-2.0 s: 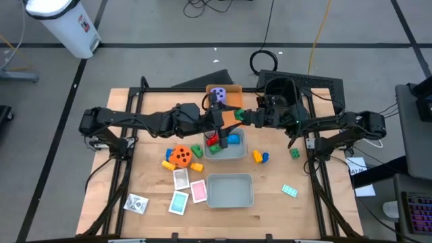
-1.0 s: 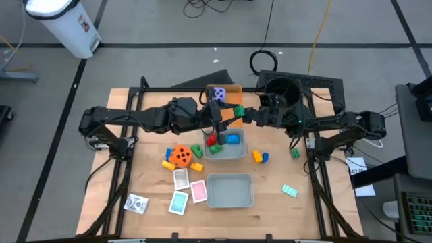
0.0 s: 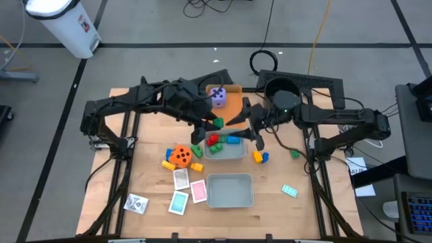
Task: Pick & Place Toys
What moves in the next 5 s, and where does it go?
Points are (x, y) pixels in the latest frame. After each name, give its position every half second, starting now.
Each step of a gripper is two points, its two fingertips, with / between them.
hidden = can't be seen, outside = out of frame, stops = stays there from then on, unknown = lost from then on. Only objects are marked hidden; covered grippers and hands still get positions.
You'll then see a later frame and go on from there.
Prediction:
small green block: (218, 123) (220, 124) (223, 126) (223, 125) (223, 124) (224, 124) (224, 124) (224, 123) (225, 125) (226, 134) (227, 143)
robot's left gripper: (219, 122)/(220, 129) (224, 127)/(224, 134) (225, 126)/(225, 132) (225, 125)/(225, 131) (225, 123)/(226, 129) (225, 123)/(226, 130) (224, 121)/(226, 131) (223, 122)/(224, 132) (213, 108)/(215, 118) (211, 106)/(213, 116) (214, 102)/(216, 113)
robot's right gripper: (228, 133)/(226, 124) (223, 125)/(223, 115) (225, 130)/(224, 117) (225, 129)/(224, 118) (225, 129)/(225, 120) (225, 129)/(225, 122) (225, 127)/(225, 120) (226, 123)/(226, 117) (227, 124)/(227, 118) (228, 139)/(228, 134) (227, 145)/(228, 140)

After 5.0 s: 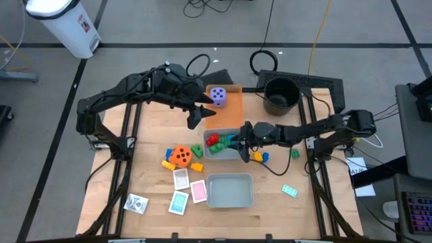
small green block: (227, 143) (227, 146) (225, 147) (223, 154) stops
robot's left gripper: (214, 102)/(216, 113) (214, 101)/(217, 112) (214, 101)/(217, 112) (214, 101)/(217, 112) (209, 108)/(212, 118) (214, 123)/(217, 134) (205, 144)/(209, 154) (178, 149)/(185, 155) (172, 150)/(181, 153) (175, 152)/(183, 155) (176, 157)/(185, 160)
robot's right gripper: (227, 145)/(228, 140) (227, 149)/(229, 144) (227, 149)/(228, 144) (226, 149)/(228, 143) (230, 134)/(231, 128) (253, 142)/(255, 135) (257, 146)/(259, 140) (250, 144)/(252, 140) (246, 144)/(247, 142) stops

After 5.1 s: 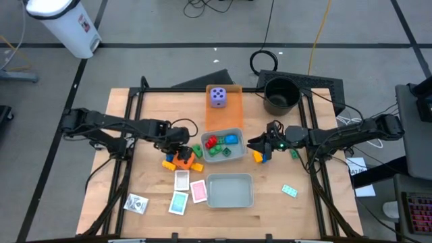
orange die: (184, 159) (184, 156) (184, 154) (184, 151) (193, 133) (189, 140) (179, 159) stops
blue block: (169, 155) (169, 155) (169, 155) (169, 155) (169, 155) (154, 153) (145, 148) (150, 145) stops
long yellow block: (169, 165) (169, 165) (169, 165) (169, 165) (169, 165) (167, 169) (165, 174) stops
robot's left gripper: (176, 156)/(185, 159) (179, 155)/(182, 157) (179, 151)/(182, 152) (180, 146)/(180, 146) (186, 124)/(186, 124) (206, 102)/(207, 103) (194, 108)/(194, 108) (172, 140)/(172, 140) (163, 145)/(165, 153) (172, 144)/(174, 162) (179, 150)/(176, 167)

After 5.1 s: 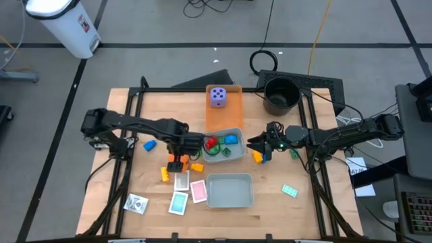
orange die: (179, 161) (178, 161) (179, 160) (185, 159) (186, 159) (183, 160) (182, 160) (183, 157) (182, 149) (180, 139) (192, 124)
robot's left gripper: (179, 150)/(176, 167) (176, 151)/(175, 167) (182, 147)/(181, 163) (185, 151)/(184, 166) (184, 151)/(186, 166) (179, 149)/(181, 164) (181, 152)/(181, 161) (183, 150)/(184, 156) (183, 145)/(184, 150) (178, 135)/(179, 140) (190, 112)/(192, 116)

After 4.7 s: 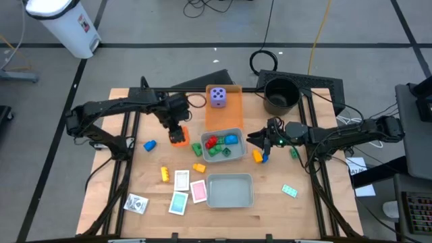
orange die: (180, 136) (198, 118) (213, 109) (217, 111) (218, 112) (219, 113) (219, 113) (219, 113) (219, 113) (219, 116) (218, 118)
robot's left gripper: (179, 130)/(181, 134) (198, 106)/(200, 111) (213, 103)/(214, 107) (216, 104)/(218, 109) (219, 105)/(220, 110) (218, 105)/(220, 110) (219, 105)/(220, 109) (219, 104)/(220, 109) (219, 103)/(220, 110) (218, 102)/(221, 111) (216, 107)/(218, 116)

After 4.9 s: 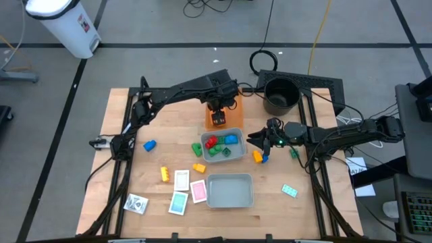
robot's left gripper: (217, 106)/(219, 115) (218, 99)/(221, 108) (198, 91)/(201, 101) (200, 132)/(201, 141) (160, 145)/(166, 153) (141, 139)/(148, 146) (139, 138)/(145, 146) (141, 142)/(147, 150) (143, 142)/(149, 150) stops
robot's right gripper: (246, 140)/(248, 136) (246, 139)/(247, 136) (246, 135)/(246, 132) (246, 132)/(247, 130) (247, 130)/(247, 128) (241, 135)/(241, 134) stops

